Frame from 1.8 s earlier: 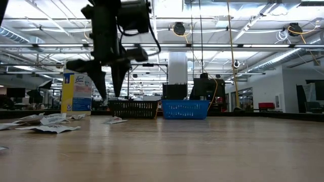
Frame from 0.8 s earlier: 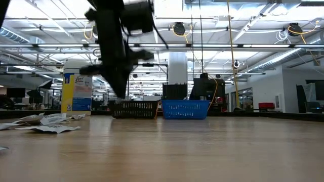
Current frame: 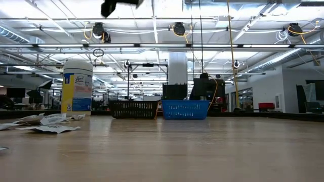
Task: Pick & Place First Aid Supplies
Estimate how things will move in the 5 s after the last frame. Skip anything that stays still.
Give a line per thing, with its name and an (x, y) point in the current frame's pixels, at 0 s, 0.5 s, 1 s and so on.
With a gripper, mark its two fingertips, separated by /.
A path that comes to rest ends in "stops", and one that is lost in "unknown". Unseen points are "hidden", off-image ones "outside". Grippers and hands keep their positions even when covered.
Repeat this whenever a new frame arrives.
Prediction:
small white first aid packet: hidden hidden hidden hidden hidden hidden (189, 64) (188, 74) (187, 86) (186, 98) hidden
robot's left gripper: (141, 4)/(141, 4) outside outside outside outside outside outside outside stops
robot's right gripper: outside outside outside outside outside (170, 13)/(170, 13) (189, 59)/(189, 59) (184, 80)/(184, 80) (186, 84)/(186, 84) (183, 108)/(183, 108) (172, 85)/(173, 84)

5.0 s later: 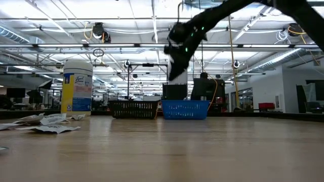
robot's left gripper: outside outside outside outside outside outside outside outside (86, 29)/(83, 19) (80, 44)/(79, 38) (63, 83)/(63, 83)
robot's right gripper: (172, 85)/(173, 84) (160, 23)/(163, 31) (200, 26)/(203, 32) (231, 57)/(232, 61) (240, 57)/(244, 59) (244, 60)/(248, 63) (243, 71)/(247, 73) stops

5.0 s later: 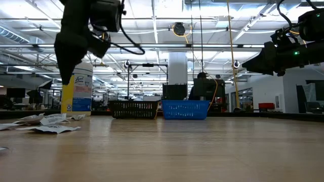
white printed first aid packet: (54, 120) (54, 120) (53, 120) (52, 121) (58, 80) (70, 66) (80, 79) (101, 88) (125, 89) (136, 97) hidden
white printed wipe packet: (29, 119) (29, 119) (21, 118) (20, 120) (25, 120) stops
robot's left gripper: (63, 83)/(63, 83) (50, 106)/(53, 107) (48, 126)/(51, 130) (53, 129)/(53, 129) (69, 81)/(69, 81) (61, 62)/(61, 62) (83, 81)/(83, 81) (96, 89)/(96, 89) (127, 87)/(127, 87) (137, 101)/(137, 101) (140, 103)/(144, 103)

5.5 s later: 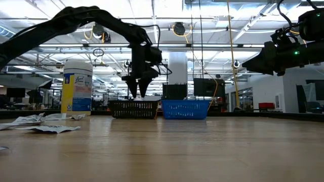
small crumpled white packet: (76, 117) (76, 117) (76, 117) (76, 117) (76, 117) (76, 117) (76, 118) (76, 100) (80, 74) (101, 70) (126, 77)
robot's left gripper: (135, 98)/(143, 98) (129, 86)/(137, 84) (122, 83)/(130, 81) (92, 85)/(95, 82) (75, 92)/(75, 89) (77, 113)/(76, 114) (75, 122)/(75, 122) (67, 109)/(67, 109) (78, 69)/(78, 69) (98, 69)/(98, 69) (128, 79)/(128, 79)

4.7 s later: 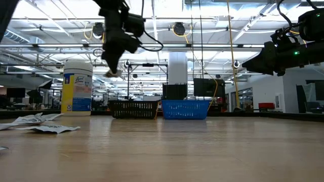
small crumpled white packet: (113, 74) (135, 79) (141, 100) (143, 105) hidden hidden hidden hidden hidden hidden hidden
robot's left gripper: (112, 73)/(112, 73) (135, 79)/(135, 79) (140, 98)/(141, 98) (143, 102)/(146, 102) (140, 94)/(147, 92) (125, 83)/(135, 81) (104, 80)/(112, 76) (59, 82)/(63, 78) (34, 94)/(35, 90) (26, 120)/(26, 121) (28, 126)/(28, 126)

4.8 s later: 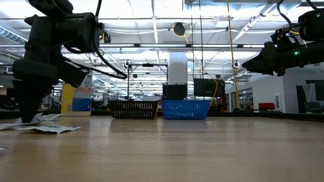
white printed wipe packet: (26, 121) (30, 119) (49, 89) (64, 66) (98, 72) (122, 77) (132, 89) (136, 99) hidden hidden hidden
robot's left gripper: (27, 126)/(26, 127) (29, 126)/(29, 126) (47, 90)/(47, 90) (61, 65)/(61, 64) (96, 74)/(96, 73) (122, 79)/(123, 79) (131, 83)/(131, 83) (135, 104)/(135, 104) (134, 105)/(141, 104) (131, 96)/(141, 94) (128, 84)/(136, 82)

